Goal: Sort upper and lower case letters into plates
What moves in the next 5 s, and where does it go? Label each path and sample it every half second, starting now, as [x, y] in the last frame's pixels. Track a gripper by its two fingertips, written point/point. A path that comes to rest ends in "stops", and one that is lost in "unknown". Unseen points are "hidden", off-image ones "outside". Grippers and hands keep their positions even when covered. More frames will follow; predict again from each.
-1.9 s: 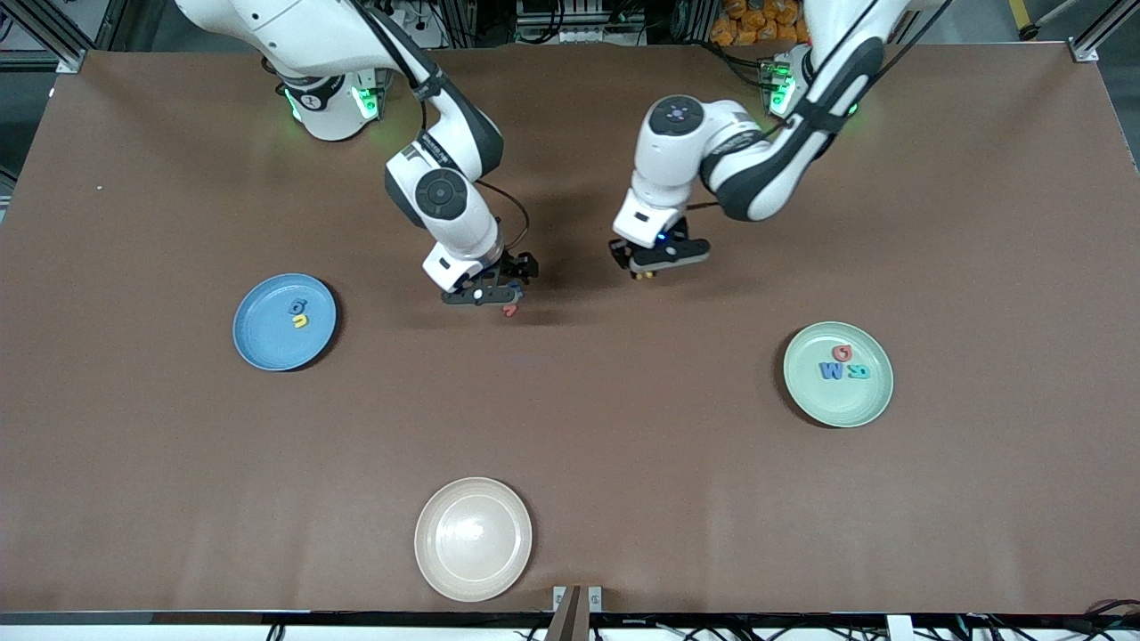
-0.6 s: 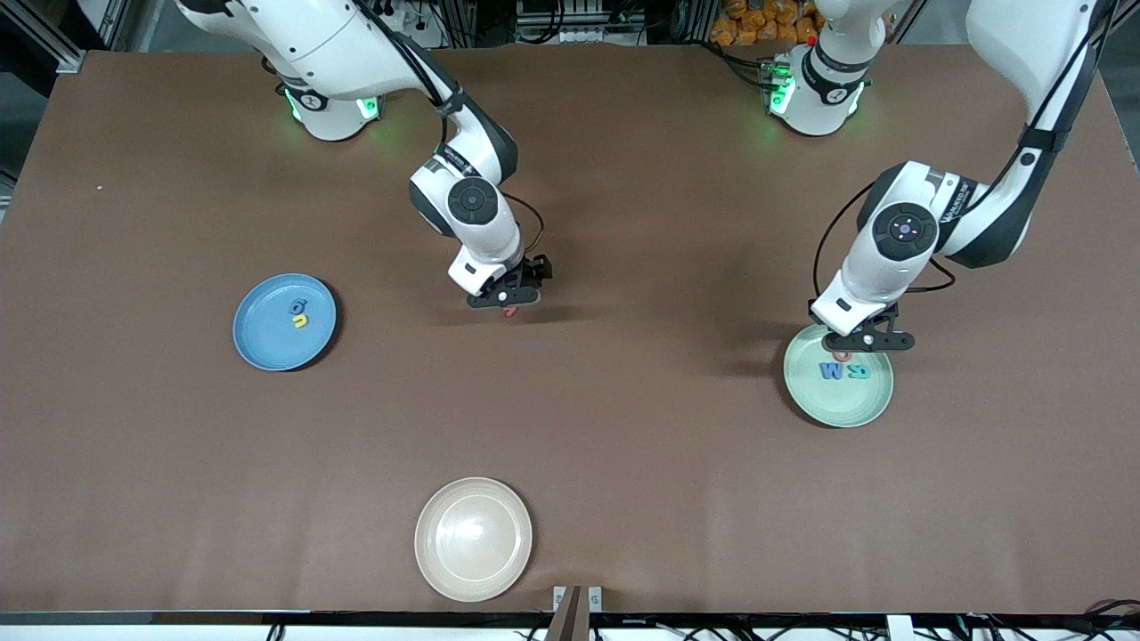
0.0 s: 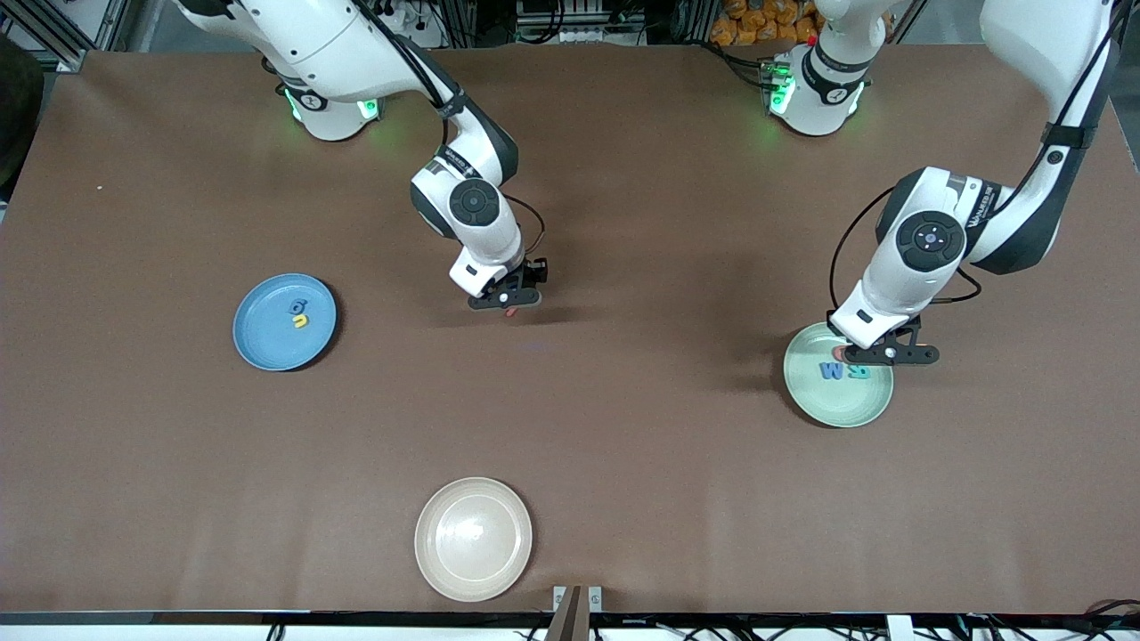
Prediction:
robot's left gripper: [850, 339]/[869, 339] [839, 344]/[887, 344] [862, 324]/[929, 315] [948, 295]/[1018, 278] [1023, 245]/[1096, 230] [1041, 240]/[1117, 227] [1041, 238]/[1117, 226] [1036, 237]/[1112, 224] stops
robot's right gripper: [502, 289]/[531, 286] [512, 289]/[525, 288] [509, 294]/[522, 294] [395, 313]/[409, 316] [292, 314]/[306, 315] [283, 313]/[297, 313] [291, 323]/[337, 316] [393, 321]/[440, 300] [464, 321]/[508, 300] [475, 319]/[517, 299] [484, 315]/[525, 296]

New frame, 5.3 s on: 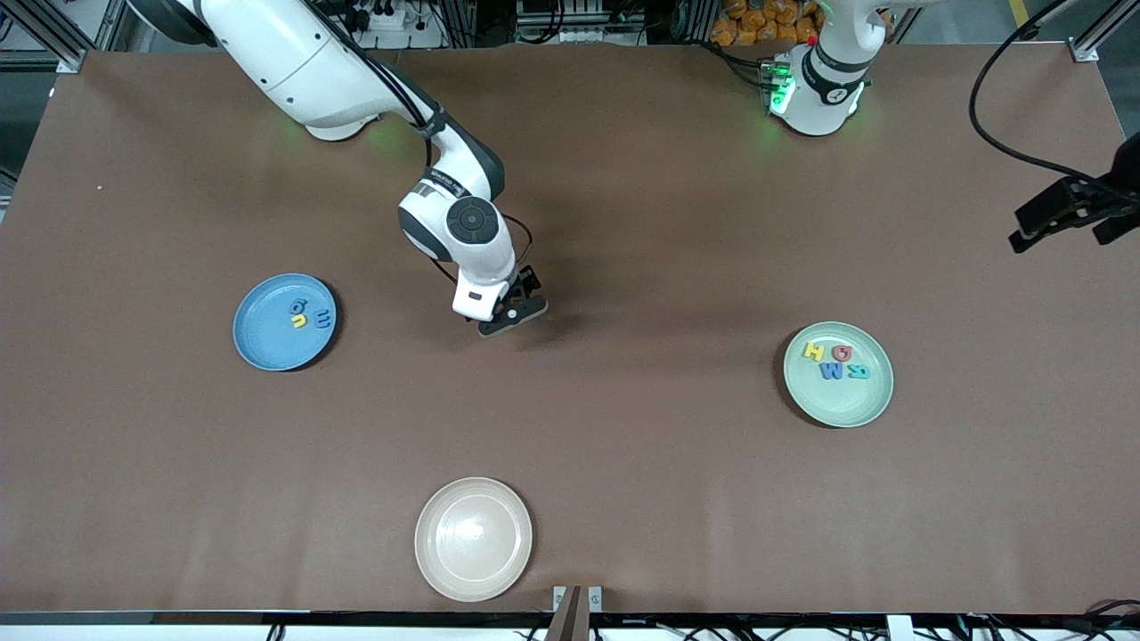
robot's left gripper: [1017, 247]/[1094, 238] [960, 252]/[1037, 249] [965, 253]/[1041, 249] stops
robot's right gripper: [483, 317]/[523, 298] [486, 319]/[527, 302] [488, 315]/[528, 299] [492, 314]/[524, 301] [499, 312]/[514, 306] [493, 321]/[508, 315] [434, 336]/[450, 331] [296, 344]/[313, 341] [268, 333]/[288, 331] [186, 327]/[241, 325] [135, 290]/[200, 292]

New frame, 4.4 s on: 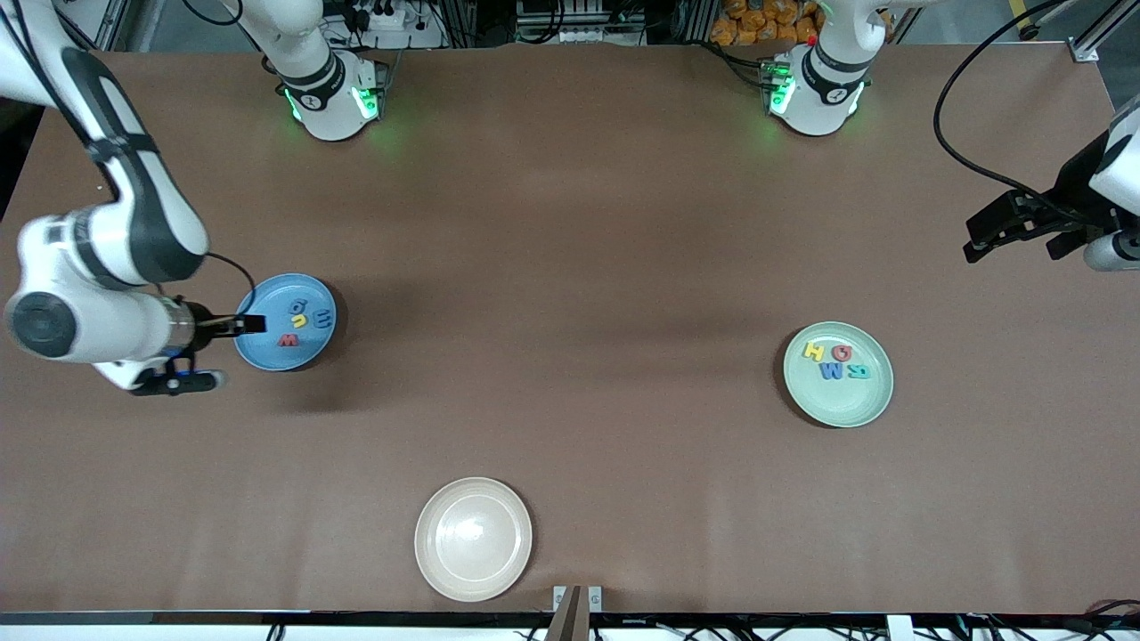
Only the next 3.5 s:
robot's right gripper: [211, 330]/[260, 326] [140, 303]/[203, 302] [130, 266]/[199, 270] [131, 267]/[200, 271] [157, 273]/[227, 278] [101, 258]/[173, 267] [107, 259]/[178, 268] [99, 258]/[168, 264]

